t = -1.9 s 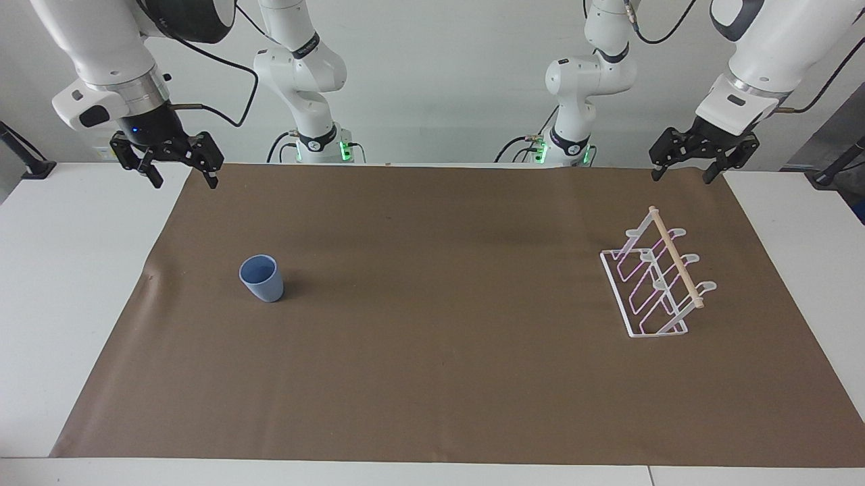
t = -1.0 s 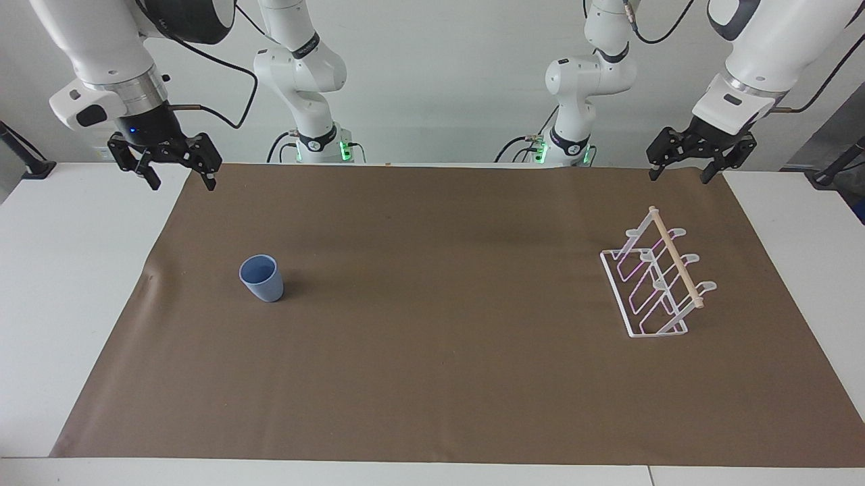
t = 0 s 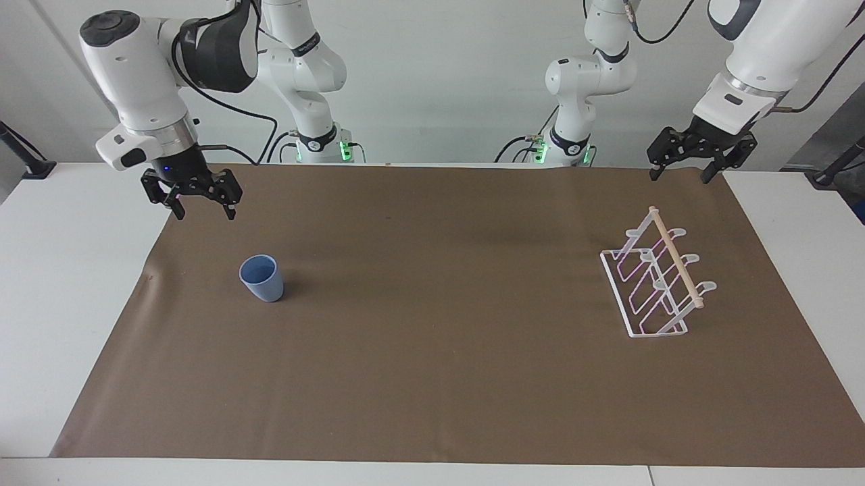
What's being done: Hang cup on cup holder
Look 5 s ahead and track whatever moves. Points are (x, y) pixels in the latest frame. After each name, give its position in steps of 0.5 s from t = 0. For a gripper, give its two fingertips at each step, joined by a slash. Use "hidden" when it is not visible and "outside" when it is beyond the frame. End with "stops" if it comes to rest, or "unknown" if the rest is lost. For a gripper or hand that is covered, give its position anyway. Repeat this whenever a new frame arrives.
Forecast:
robot's left gripper: (656, 177)/(704, 179) (656, 177)/(704, 179) (656, 177)/(704, 179) (655, 177)/(703, 179) (655, 178)/(703, 180) (655, 177)/(703, 179) (655, 177)/(703, 179) (655, 177)/(703, 179) (655, 177)/(702, 179) (647, 174)/(692, 176) (639, 169)/(676, 173)
robot's right gripper: (184, 217)/(231, 217) (199, 243)/(243, 243) (211, 261)/(253, 261) (218, 266)/(258, 266) (220, 269)/(260, 269) (226, 271)/(264, 271) (231, 273)/(260, 273) (245, 275)/(249, 275) (247, 275)/(249, 275) (245, 278)/(248, 278) (257, 278)/(259, 277)

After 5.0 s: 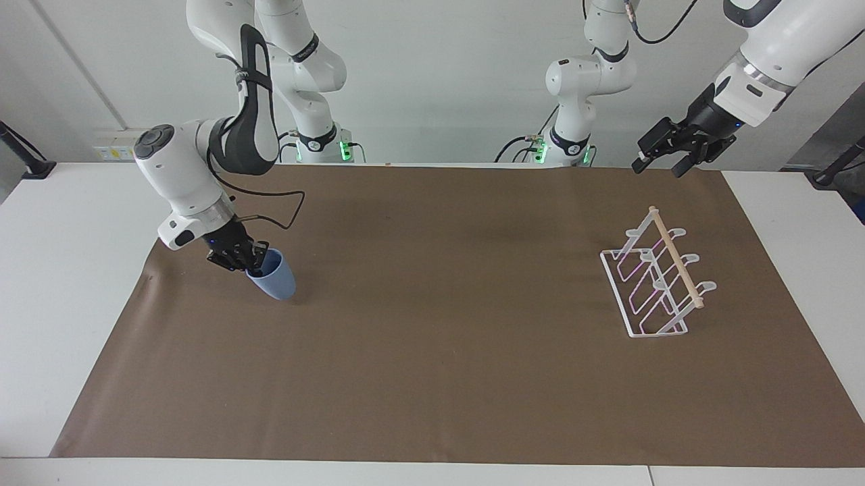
blue cup: (272, 275) (310, 248) (348, 209) (388, 182) (434, 155) (475, 147) (482, 146) stops
robot's left gripper: (638, 169)/(676, 173) (626, 164)/(650, 164) (609, 153)/(613, 147) (580, 161)/(568, 146) (540, 170)/(523, 143) (506, 165)/(492, 134) (506, 167)/(491, 135) (515, 173)/(497, 141) (509, 175)/(492, 144) (498, 173)/(485, 150) (499, 173)/(486, 151)
robot's right gripper: (257, 278)/(259, 278) (296, 256)/(298, 255) (338, 220)/(339, 218) (375, 195)/(377, 194) (418, 168)/(420, 166) (466, 162)/(468, 160) stops

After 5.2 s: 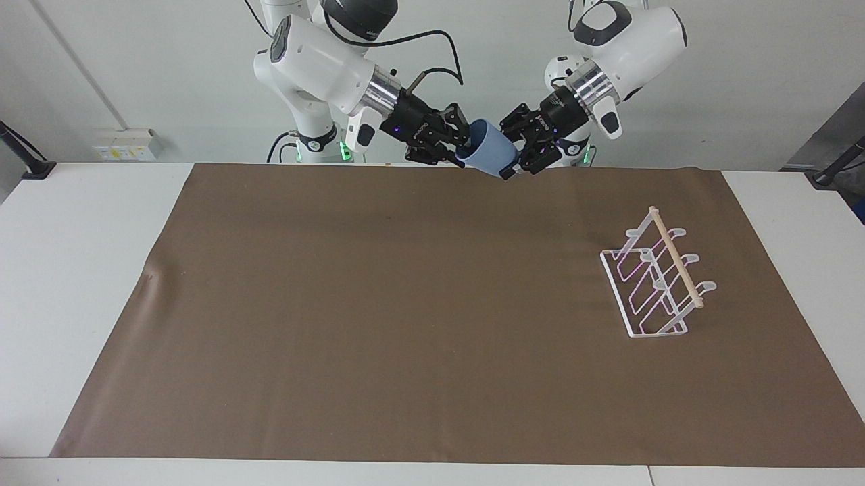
blue cup: (489, 149) (512, 165) (558, 188) (583, 191) (618, 200) (661, 231) (674, 263) (686, 282) (692, 289) (688, 291) (682, 291)
robot's left gripper: (502, 175)/(489, 153) (527, 189)/(515, 169) (575, 208)/(566, 192) (598, 206)/(599, 190) (631, 214)/(644, 198) (674, 245)/(694, 229) (680, 284)/(702, 268) (692, 301)/(715, 285) (698, 305)/(721, 289) (694, 308)/(716, 293) (688, 308)/(710, 292)
robot's right gripper: (465, 163)/(477, 155) (449, 168)/(481, 143) (427, 182)/(460, 156) (357, 215)/(396, 193) (284, 230)/(329, 215) (237, 202)/(286, 190) (209, 182)/(258, 173) (200, 182)/(248, 178) (199, 182)/(246, 180) (192, 185)/(239, 185) (189, 187)/(237, 187)

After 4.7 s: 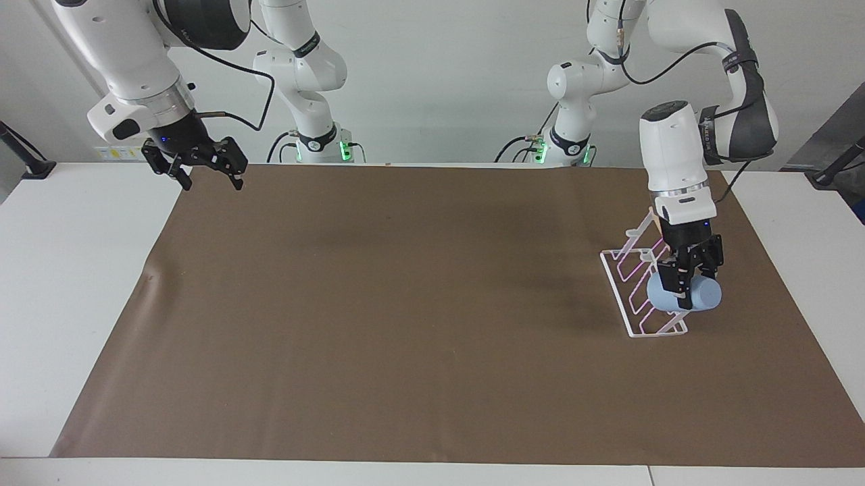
blue cup: (684, 292) (680, 291) (677, 290) (672, 290) (649, 288) (650, 292) stops
robot's left gripper: (690, 308)/(713, 293) (686, 307)/(708, 292) (683, 307)/(704, 292) (681, 307)/(707, 289) (688, 305)/(716, 286) (692, 306)/(717, 286) (692, 307)/(711, 288) (705, 314)/(718, 293) (697, 305)/(721, 282) (690, 263)/(728, 248) (671, 217)/(718, 210)

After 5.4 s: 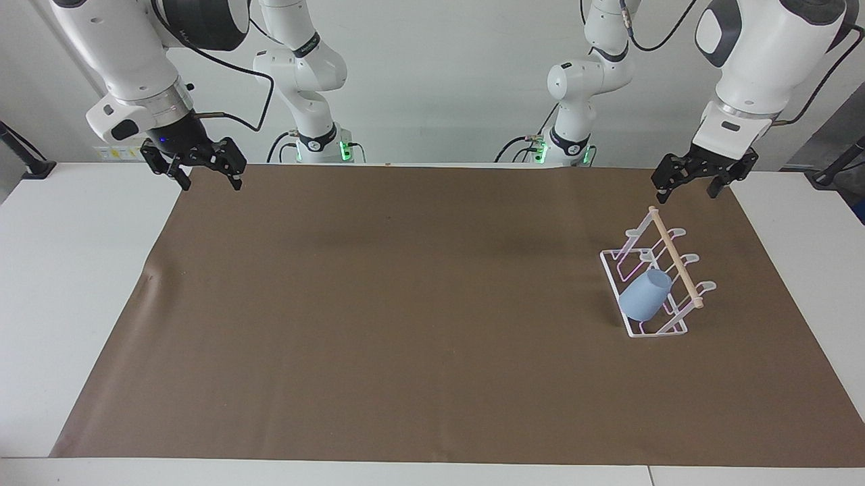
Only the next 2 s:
robot's left gripper: (664, 200)/(711, 194) (668, 185)/(716, 183) (665, 180)/(713, 180) (642, 173)/(689, 176) (648, 168)/(695, 170)

